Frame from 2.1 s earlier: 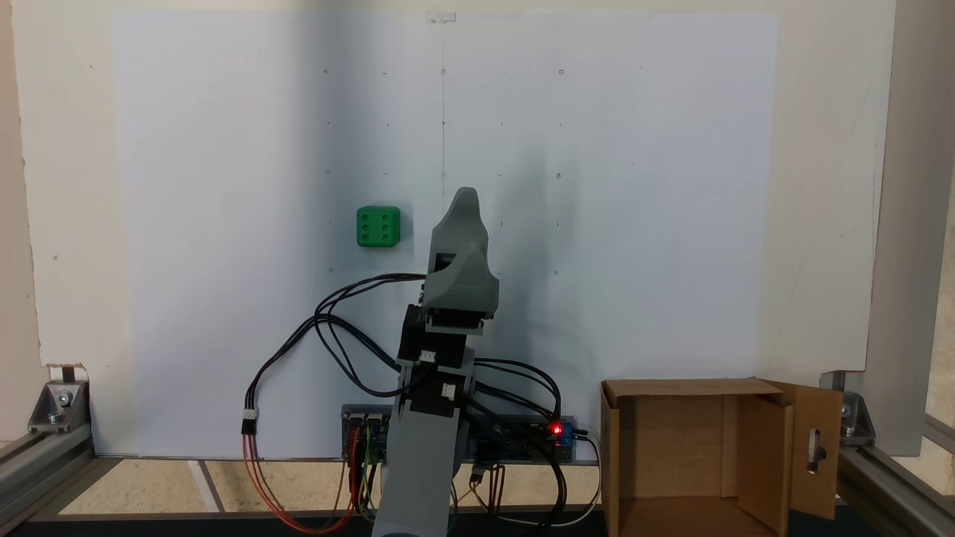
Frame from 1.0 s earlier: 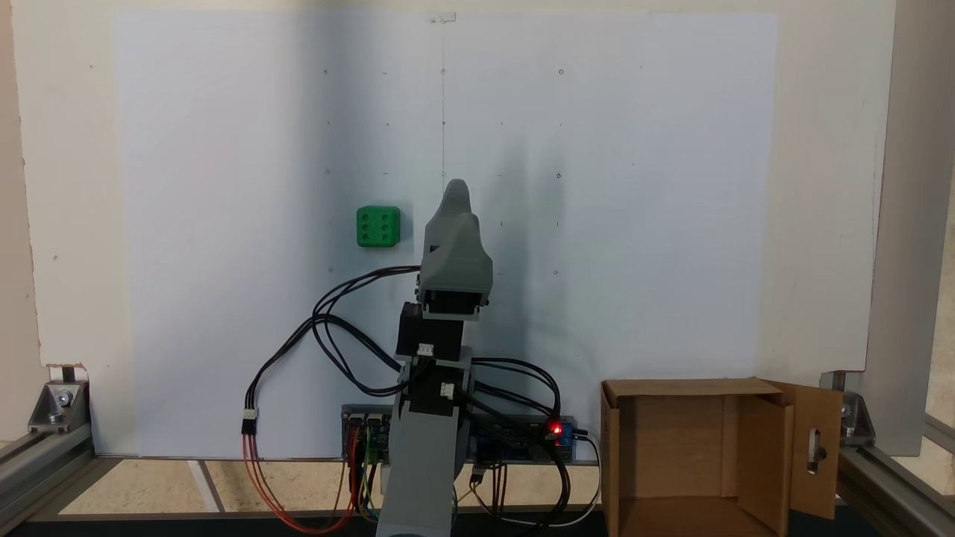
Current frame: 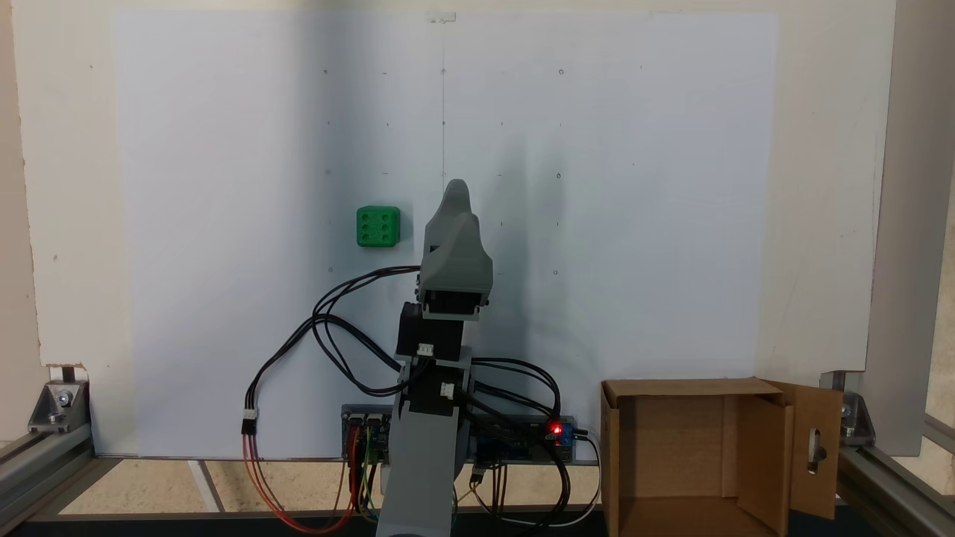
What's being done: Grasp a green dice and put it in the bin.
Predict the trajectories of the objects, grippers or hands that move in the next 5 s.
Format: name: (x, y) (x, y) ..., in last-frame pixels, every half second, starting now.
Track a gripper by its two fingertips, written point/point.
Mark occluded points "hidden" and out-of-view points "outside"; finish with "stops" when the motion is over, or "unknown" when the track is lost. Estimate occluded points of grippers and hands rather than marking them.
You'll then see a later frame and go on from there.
gray robot gripper: (470, 215)/(458, 182) (472, 213)/(460, 182) (476, 149)/(467, 157) (435, 161)/(427, 180) (393, 172)/(386, 202) (352, 183)/(346, 225) (366, 186)/(357, 234) (374, 192)/(366, 242) (378, 195)/(371, 242) (378, 191)/(372, 240) (380, 185)/(373, 244)

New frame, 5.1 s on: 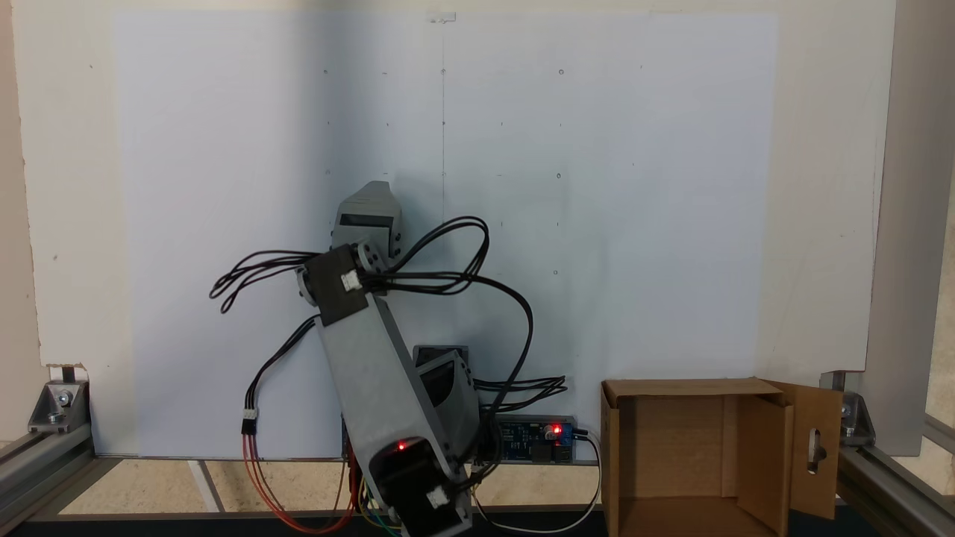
green dice: hidden hidden hidden hidden hidden (559, 258) (685, 391) hidden hidden hidden (697, 434)
gray robot gripper: (380, 183)/(373, 245) (381, 193)/(374, 245) (382, 202)/(375, 246) (386, 198)/(380, 238) (425, 192)/(413, 233) (578, 246)/(547, 277) (701, 392)/(666, 407) (746, 363)/(700, 381) (790, 334)/(734, 354) (719, 210)/(680, 231) (520, 121)/(512, 133)

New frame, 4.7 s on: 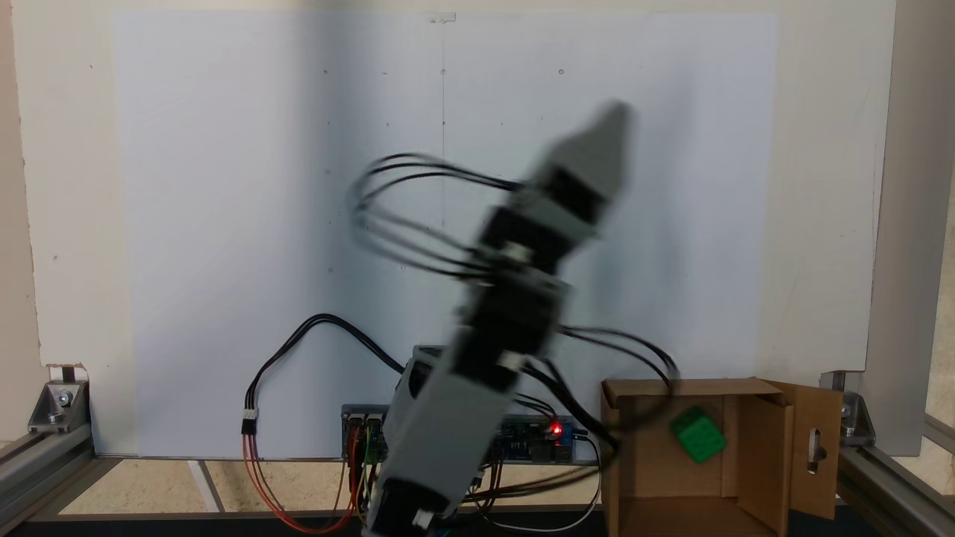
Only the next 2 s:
gray robot gripper: (622, 104)/(606, 124) (452, 131)/(449, 139) (452, 133)/(449, 140) (462, 172)/(451, 160) (472, 210)/(452, 180)

